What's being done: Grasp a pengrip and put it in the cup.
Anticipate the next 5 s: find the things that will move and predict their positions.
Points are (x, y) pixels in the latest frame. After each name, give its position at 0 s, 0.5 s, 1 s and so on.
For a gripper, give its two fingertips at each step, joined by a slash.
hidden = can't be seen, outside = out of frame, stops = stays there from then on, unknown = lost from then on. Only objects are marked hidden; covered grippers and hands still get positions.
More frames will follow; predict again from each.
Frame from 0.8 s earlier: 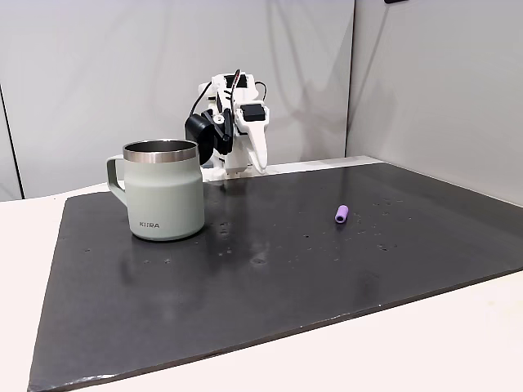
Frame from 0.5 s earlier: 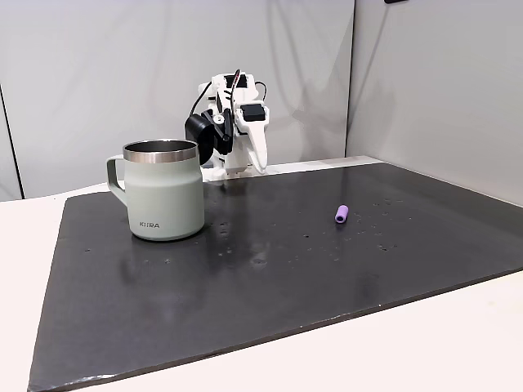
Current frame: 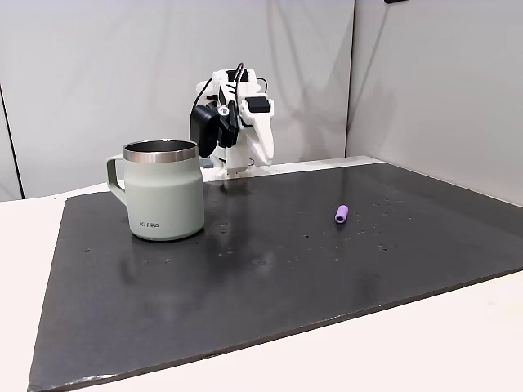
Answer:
purple pen grip: (342, 214) (342, 214) (342, 214) (342, 214) (342, 214) (342, 214) (344, 214) (334, 175) (316, 109) (277, 94) (224, 112)
white robot gripper: (271, 159)/(269, 164) (294, 157)/(290, 162) (317, 155)/(312, 159) (330, 171)/(321, 172) (342, 192)/(327, 189) (353, 213)/(332, 206) (354, 218)/(340, 212) (341, 179)/(332, 175) (321, 112)/(312, 110) (281, 96)/(274, 95) (226, 116)/(224, 113)

